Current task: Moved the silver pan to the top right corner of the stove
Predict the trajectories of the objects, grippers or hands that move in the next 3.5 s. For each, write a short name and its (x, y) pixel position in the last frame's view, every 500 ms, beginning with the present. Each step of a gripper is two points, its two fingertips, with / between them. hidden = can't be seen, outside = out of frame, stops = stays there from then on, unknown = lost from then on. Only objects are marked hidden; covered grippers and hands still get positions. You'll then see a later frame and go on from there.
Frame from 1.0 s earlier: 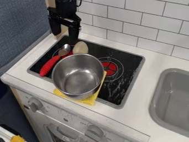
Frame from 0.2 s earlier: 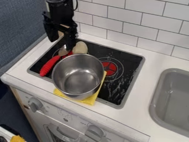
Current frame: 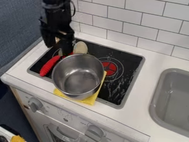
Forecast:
silver pan: (78, 76) (78, 76) (78, 76) (91, 67) (104, 58) (117, 52) (129, 53) (134, 53)
black robot gripper: (50, 47)/(67, 56) (53, 61)/(67, 70) (55, 66)/(68, 74) (68, 60)/(78, 66) (81, 54)/(87, 58) (94, 49)/(97, 51) (106, 50)/(110, 52) (111, 49)/(116, 50)

